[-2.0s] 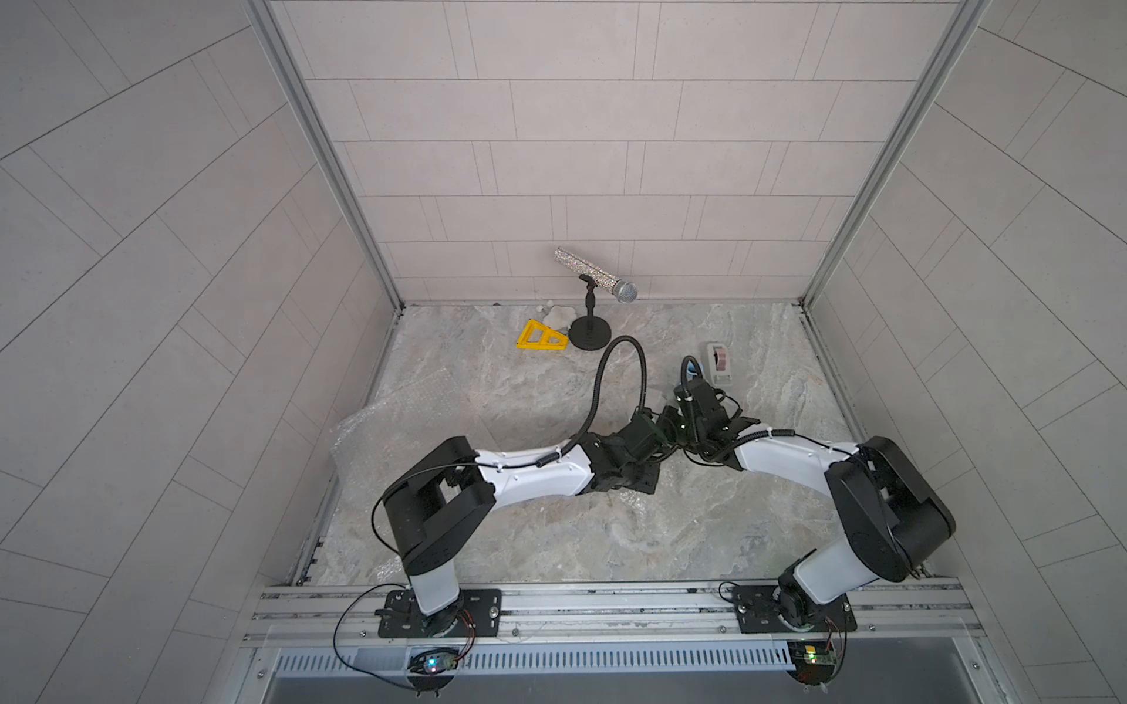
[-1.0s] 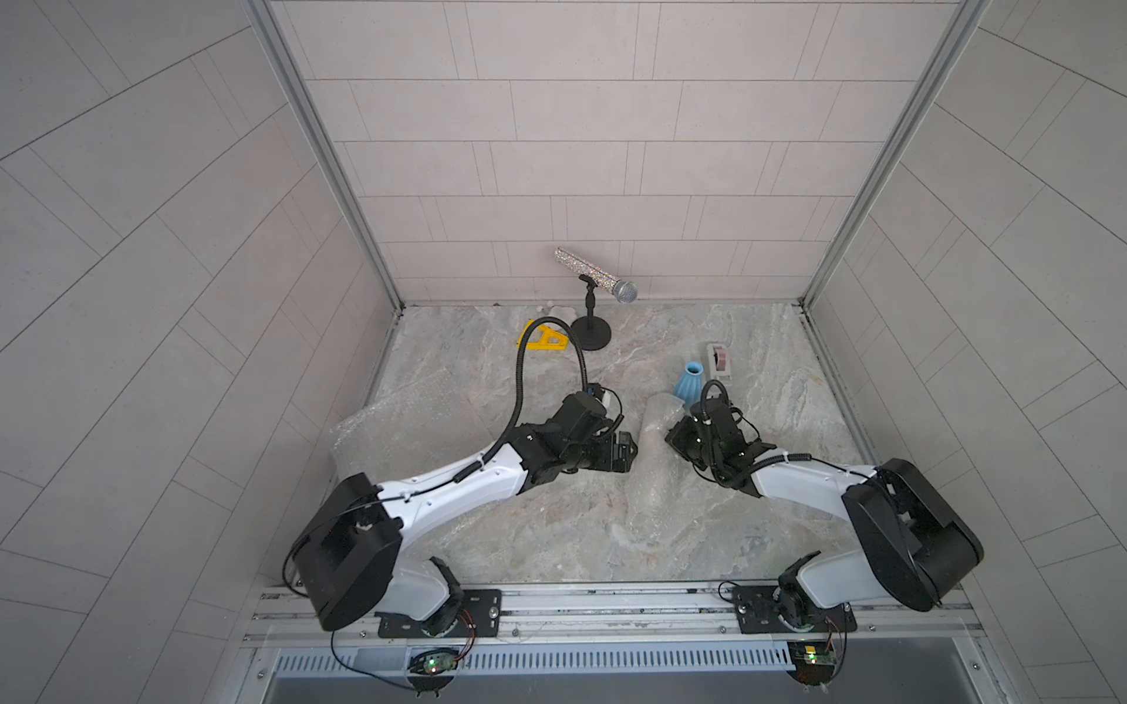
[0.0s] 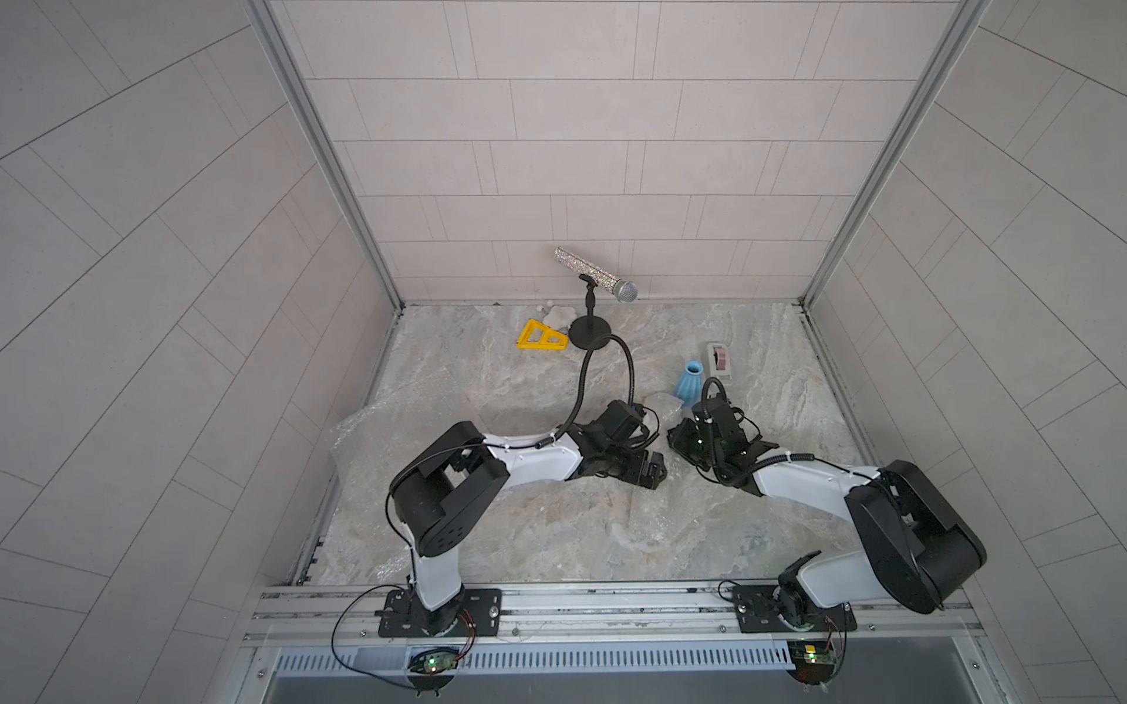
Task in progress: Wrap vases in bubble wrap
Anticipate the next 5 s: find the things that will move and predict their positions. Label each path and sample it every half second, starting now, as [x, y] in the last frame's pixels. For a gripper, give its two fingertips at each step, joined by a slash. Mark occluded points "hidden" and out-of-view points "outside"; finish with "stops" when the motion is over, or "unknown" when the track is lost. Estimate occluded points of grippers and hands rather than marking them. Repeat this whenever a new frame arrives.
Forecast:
bubble-wrapped vase: [650, 444] [650, 444] [650, 444] [648, 444] [645, 444] [639, 442] [637, 442] [633, 441] [627, 440] stops
left gripper: [657, 488]/[666, 466] [657, 490]/[666, 468] [655, 493]/[666, 472] [655, 506]/[666, 483] [659, 517]/[667, 494] [626, 522]/[636, 496] [629, 509]/[638, 483] [629, 501]/[638, 475] [617, 497]/[627, 471] [615, 484]/[624, 458] [615, 469]/[622, 444]
right gripper: [674, 449]/[667, 436] [679, 451]/[672, 436] [666, 456]/[664, 451] [669, 457]/[667, 452] [671, 460]/[669, 454] [654, 465]/[649, 457] [653, 465]/[648, 455] [650, 459]/[645, 448] [641, 451]/[636, 438] [636, 446]/[631, 435] [632, 443]/[627, 434]

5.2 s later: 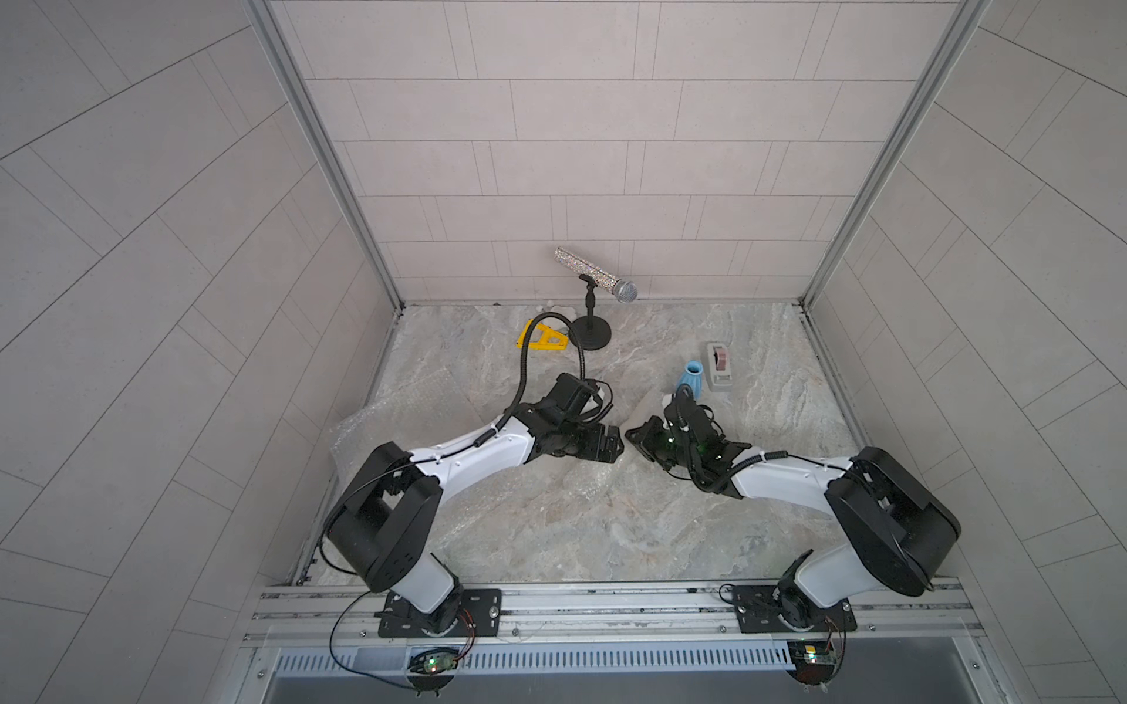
right gripper: [630, 442]/[625, 433] [630, 442]/[625, 433] [631, 442]/[626, 433] [636, 444]/[630, 435] [657, 447]/[650, 433] [722, 371]/[717, 357] stops

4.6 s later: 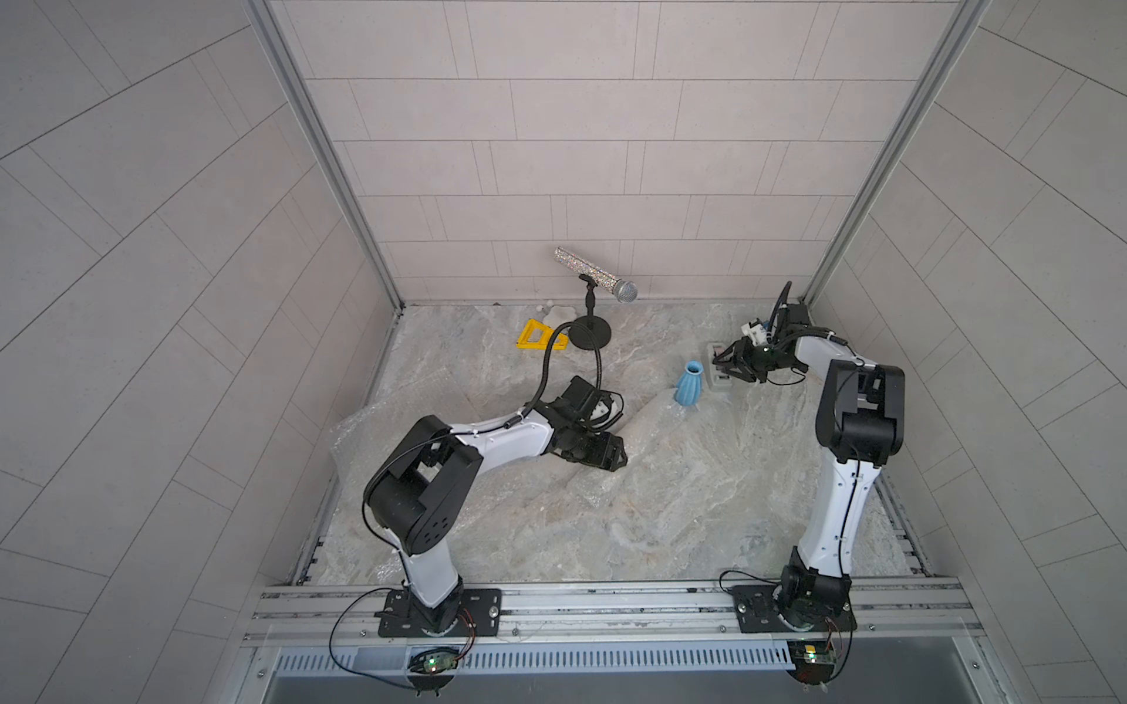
strip of clear tape: [720, 373] [720, 373] [720, 373] [722, 371] [724, 377] [725, 388] [726, 390] [728, 394] [737, 386] [671, 421] [628, 440]
right gripper: [717, 370]/[711, 359] [718, 370]/[716, 364] [720, 371]/[718, 367] [723, 373]/[722, 369] [726, 382]/[726, 379] [727, 400]/[726, 397] [726, 406]/[724, 402] [728, 407]/[728, 403] [736, 398]/[736, 395] [677, 436]/[676, 431] [635, 455]/[635, 451]

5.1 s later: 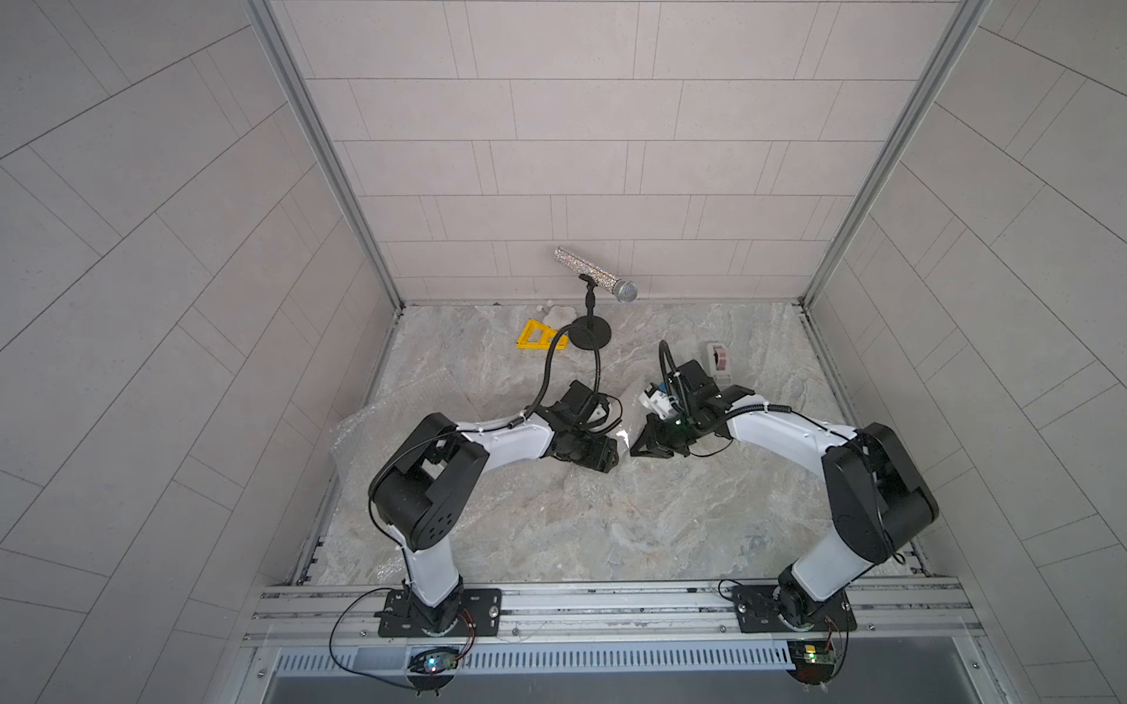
left gripper: [609, 472]/[618, 456] [609, 472]/[618, 456] [607, 473]/[616, 457] [606, 473]/[615, 456] [615, 475]/[627, 454] [619, 474]/[631, 453] [620, 472]/[632, 451] [613, 458]/[624, 433] [611, 449]/[621, 424] stops

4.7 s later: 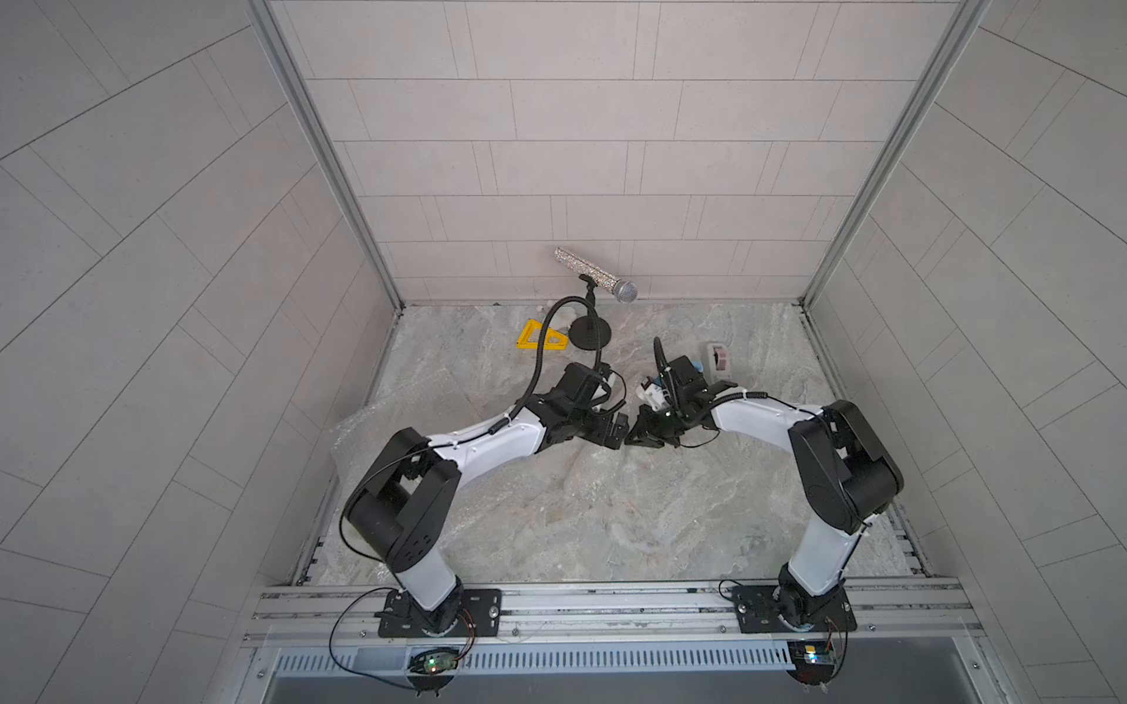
right gripper: [625, 444]/[625, 440] [625, 445]/[625, 441] [625, 446]/[625, 441] [626, 448]/[625, 442] [634, 447]/[630, 441] [641, 444]/[638, 436] [633, 446]/[631, 436] [631, 448]/[628, 439] [628, 444]/[624, 435] [640, 444]/[634, 433] [659, 446]/[652, 434]

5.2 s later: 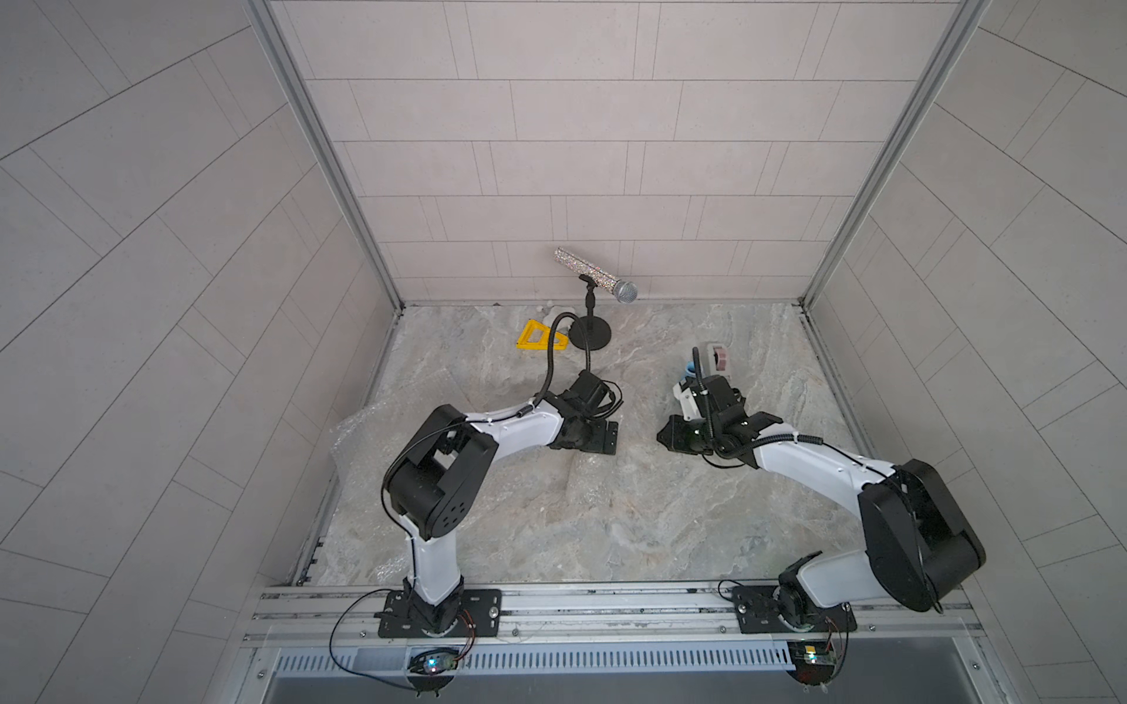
bubble-wrapped vase: [592, 438] [564, 423] [536, 408] [526, 402] stops
left gripper: [613, 452]/[616, 429] [566, 438]/[589, 415] [519, 424]/[562, 401] [513, 412]/[552, 393] [525, 405]/[550, 391] [510, 435]/[534, 423] [501, 448]/[526, 436] [495, 455]/[523, 441] [474, 472]/[519, 453] [454, 489]/[514, 464] [455, 489]/[512, 467]
right gripper: [664, 447]/[657, 435] [667, 447]/[659, 435] [670, 447]/[661, 435] [687, 435]/[679, 416] [709, 417]/[702, 391] [699, 412]/[691, 385] [690, 400]/[678, 372] [690, 396]/[677, 370] [689, 395]/[675, 371] stops

